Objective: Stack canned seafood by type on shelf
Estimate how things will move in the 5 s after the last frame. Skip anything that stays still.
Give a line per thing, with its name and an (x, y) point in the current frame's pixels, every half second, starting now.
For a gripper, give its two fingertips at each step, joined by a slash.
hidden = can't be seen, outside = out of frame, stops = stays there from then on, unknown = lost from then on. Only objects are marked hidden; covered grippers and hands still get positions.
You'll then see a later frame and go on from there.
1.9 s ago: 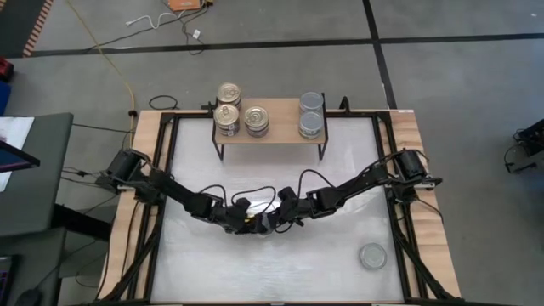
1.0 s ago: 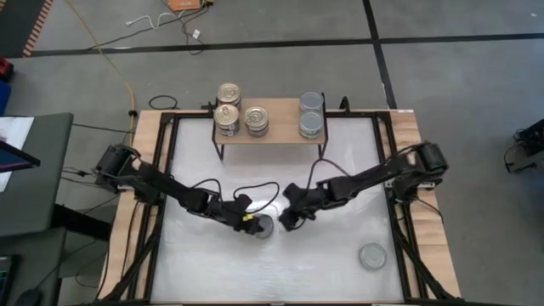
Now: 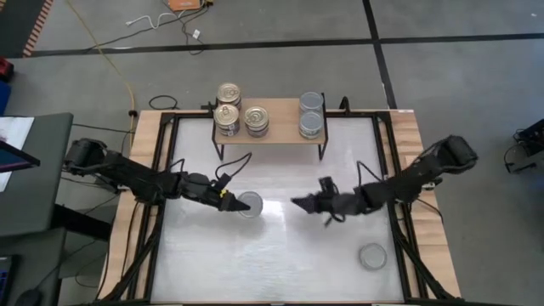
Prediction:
short silver can: (250, 205) (250, 206) (250, 208) (252, 207) (254, 206) (272, 204) (302, 201) (294, 182) (281, 158) (278, 136) (278, 134)
robot's left gripper: (249, 207)/(250, 208) (250, 209)/(251, 209) (251, 210)/(251, 210) (251, 209)/(251, 209) (252, 203)/(253, 203) (244, 180)/(245, 183) (224, 168)/(228, 174) (218, 163)/(222, 177) (205, 157)/(208, 172) (199, 155)/(202, 170) (199, 156)/(202, 171)
robot's right gripper: (293, 201)/(298, 201) (258, 194)/(262, 192) (249, 200)/(251, 198) (249, 200)/(251, 198) (250, 202)/(252, 199) (266, 193)/(269, 190) (310, 197)/(314, 194) (304, 179)/(307, 180) (285, 148)/(288, 151) (286, 132)/(289, 135) (286, 128)/(291, 133)

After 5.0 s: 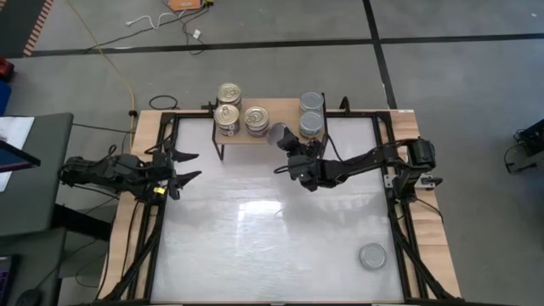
robot's left gripper: (199, 156)/(202, 171) (200, 156)/(202, 171) (204, 161)/(206, 175) (218, 167)/(221, 181) (241, 172)/(244, 186) (270, 166)/(271, 181) (274, 156)/(274, 170) (276, 148)/(277, 162) (270, 152)/(271, 166) (262, 162)/(263, 176) (266, 161)/(267, 175)
robot's right gripper: (286, 128)/(291, 133) (287, 120)/(291, 126) (286, 117)/(291, 122) (286, 117)/(291, 122) (283, 118)/(288, 123) (280, 119)/(285, 124) (278, 116)/(287, 118) (284, 117)/(294, 115) (300, 130)/(310, 123) (294, 131)/(301, 125) (292, 147)/(297, 141)

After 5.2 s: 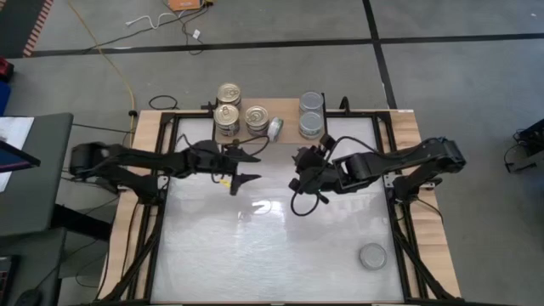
robot's left gripper: (262, 161)/(263, 175) (234, 164)/(234, 178) (224, 166)/(225, 178) (219, 155)/(224, 165) (216, 151)/(222, 160) (216, 153)/(222, 161) (215, 154)/(222, 162) (215, 155)/(221, 164) (215, 157)/(222, 165) (216, 161)/(222, 170) (216, 161)/(222, 170)
robot's right gripper: (293, 154)/(298, 148) (285, 163)/(290, 155) (282, 154)/(287, 139) (289, 147)/(292, 128) (294, 142)/(292, 119) (287, 133)/(280, 111) (285, 136)/(274, 119) (281, 141)/(269, 127) (278, 143)/(265, 132) (279, 141)/(272, 135) (279, 145)/(279, 135)

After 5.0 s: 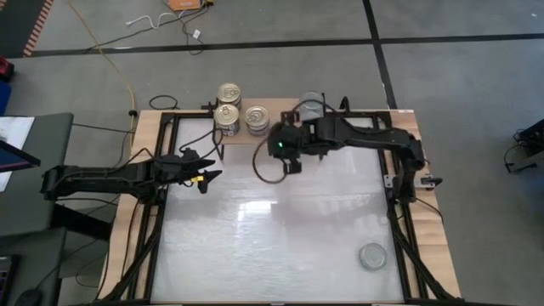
short silver can: hidden (284, 161) (280, 142) (283, 129) (284, 129) (284, 130) (285, 130) (285, 130) hidden hidden hidden
robot's right gripper: (279, 145)/(279, 135) (281, 160)/(285, 151) (274, 144)/(274, 136) (278, 136)/(278, 122) (273, 146)/(274, 130) (287, 139)/(302, 127) (291, 146)/(292, 146) (288, 140)/(288, 140) stops

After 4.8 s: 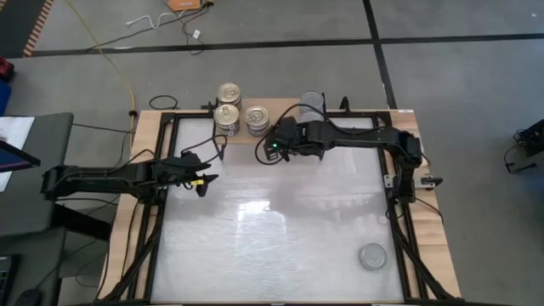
short silver can: (372, 256) (372, 256) (372, 256) (372, 256) (372, 256) (372, 256) (372, 256) hidden hidden hidden (324, 224)
robot's left gripper: (212, 165)/(218, 174) (212, 165)/(218, 174) (212, 165)/(218, 174) (212, 168)/(218, 177) (216, 164)/(220, 176) (221, 171)/(222, 185) (217, 172)/(217, 187) (215, 173)/(215, 188) stops
robot's right gripper: (284, 141)/(284, 141) (284, 142)/(285, 142) (280, 158)/(281, 157) (313, 185)/(314, 185) (316, 202)/(316, 201) (321, 202)/(322, 201) (332, 213)/(333, 213) (370, 248)/(371, 247) (378, 255)/(379, 254) (352, 247)/(353, 247) (315, 217)/(316, 217)

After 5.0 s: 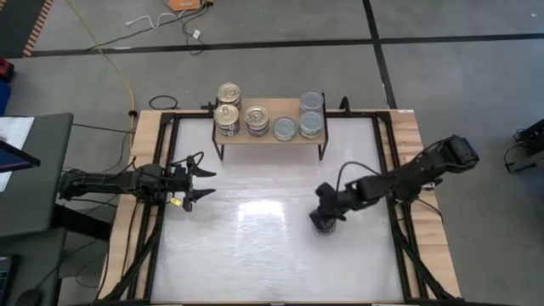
short silver can: (324, 224) (323, 224) hidden (277, 228) (266, 211) (264, 207) (264, 207) (264, 207) (262, 207) (261, 210) (263, 214)
robot's left gripper: (217, 177)/(216, 191) (217, 177)/(216, 191) (217, 177)/(216, 191) (217, 177)/(216, 191) (216, 175)/(216, 187) (216, 184)/(219, 191) (232, 192)/(237, 198) (247, 199)/(253, 204) (250, 206)/(257, 209) stops
robot's right gripper: (315, 217)/(316, 217) (295, 216)/(295, 216) (323, 221)/(324, 221) (291, 228)/(291, 228) (256, 203)/(256, 203) (289, 196)/(290, 196) (300, 206)/(300, 206) (285, 199)/(286, 199) (271, 206)/(278, 202) (269, 208)/(273, 207) (270, 208)/(272, 207)

